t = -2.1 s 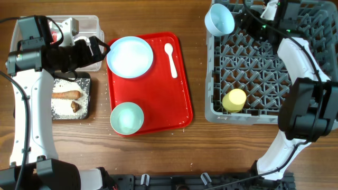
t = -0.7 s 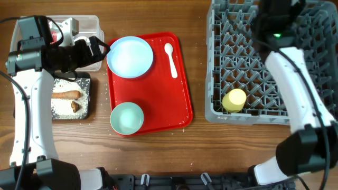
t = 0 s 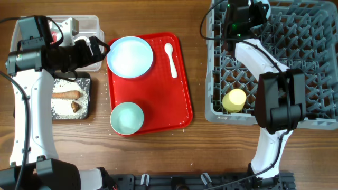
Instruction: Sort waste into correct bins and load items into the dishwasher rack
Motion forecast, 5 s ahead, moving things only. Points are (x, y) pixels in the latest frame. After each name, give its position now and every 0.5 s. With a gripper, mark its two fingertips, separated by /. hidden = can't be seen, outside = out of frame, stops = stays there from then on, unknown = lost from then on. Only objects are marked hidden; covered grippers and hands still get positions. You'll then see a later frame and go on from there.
light blue bowl: (260, 10) (251, 17) (242, 23) (236, 27) stops
pale green bowl: (127, 118) (127, 118) (127, 118) (133, 108) (150, 83) (166, 58) (195, 51) (228, 49) (252, 50) (244, 58) (236, 67)
robot's right gripper: (268, 5)/(268, 5) (246, 14)/(258, 5) (216, 16)/(237, 3) (144, 74)/(155, 72) (134, 103)/(140, 101) (160, 79)/(160, 79) (271, 44)/(271, 44) (264, 43)/(264, 43) (249, 48)/(252, 46) (203, 43)/(220, 33) (152, 44)/(161, 45)

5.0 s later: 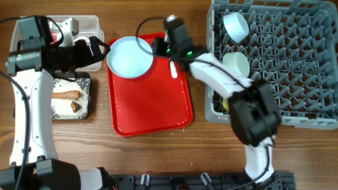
light blue plate: (130, 57) (129, 65) (191, 24) (292, 14) (263, 39) (266, 31) (262, 31) (257, 31) (253, 31) stops
robot's right gripper: (152, 44)/(161, 45) (152, 63)/(154, 64) (201, 25)/(201, 25) (306, 24)/(306, 24) (294, 21)/(295, 20) (302, 12)/(302, 12) (279, 20)/(308, 7) (184, 24)/(209, 6) (165, 45)/(175, 45) (166, 45)/(176, 46) (167, 46)/(174, 46)

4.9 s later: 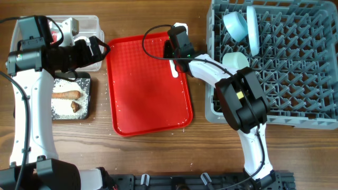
white plastic spoon: (171, 60) (167, 60) (195, 58) (226, 63) (262, 89) (263, 96) stops
robot's left gripper: (87, 57)/(109, 49) (87, 57)/(109, 49) (87, 57)/(109, 49) (87, 57)/(109, 49) (87, 57)/(109, 49) (87, 57)/(109, 49) (87, 57)/(109, 49) (87, 57)/(109, 49) (87, 57)/(109, 49) (87, 57)/(109, 49) (108, 35)/(131, 41)
robot's right gripper: (167, 45)/(174, 45) (165, 45)/(168, 46) (167, 43)/(167, 43) (250, 40)/(251, 40) (288, 76)/(288, 83) (280, 30)/(294, 56) (244, 58)/(270, 62) (240, 83)/(270, 77) (238, 97)/(267, 90) (235, 99)/(263, 94) (235, 99)/(263, 94)

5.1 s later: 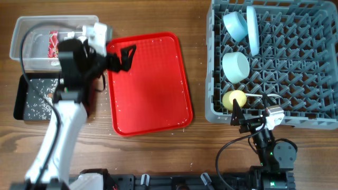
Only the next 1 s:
robot's left gripper: (110, 38)/(134, 46) (90, 88)/(118, 90) (87, 101)/(114, 100)

